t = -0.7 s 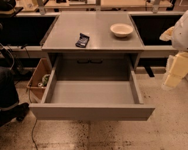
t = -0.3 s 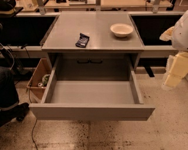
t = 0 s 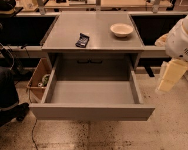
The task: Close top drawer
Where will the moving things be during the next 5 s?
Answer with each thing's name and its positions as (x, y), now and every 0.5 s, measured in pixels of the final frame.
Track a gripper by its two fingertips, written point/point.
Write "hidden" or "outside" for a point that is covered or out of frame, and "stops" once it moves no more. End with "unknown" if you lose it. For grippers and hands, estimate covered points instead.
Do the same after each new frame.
grey top drawer: (92, 90) (92, 90) (92, 90) (92, 90) (92, 90) (92, 86) (92, 83) (92, 78) stops
robot gripper with yellow fingers: (159, 92)/(156, 44) (144, 105)/(142, 61) (135, 111)/(134, 71) (128, 113)/(129, 76) (122, 115)/(125, 82) (116, 108)/(118, 87) (111, 101)/(112, 91) (107, 90)/(108, 83) (104, 88)/(106, 69) (105, 88)/(108, 60) (110, 86)/(112, 71)

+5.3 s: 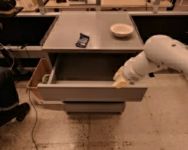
grey top drawer: (92, 77) (92, 77) (92, 77) (92, 77) (92, 76) (92, 74) (92, 71) (92, 68) (92, 66) (92, 64) (92, 63)
robot gripper with yellow fingers: (114, 86)/(114, 79) (114, 88)/(114, 85) (112, 91)/(113, 88) (111, 93)/(112, 90) (111, 92)/(111, 89) (108, 89)/(108, 87) (103, 86)/(104, 83) (99, 81)/(99, 79) (94, 76)/(95, 74) (90, 73)/(91, 71) (89, 71)/(90, 69)

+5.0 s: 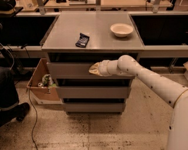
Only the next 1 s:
robot gripper with yellow fingers: (89, 71)/(90, 69) (96, 74)/(97, 72) (106, 77)/(107, 75)

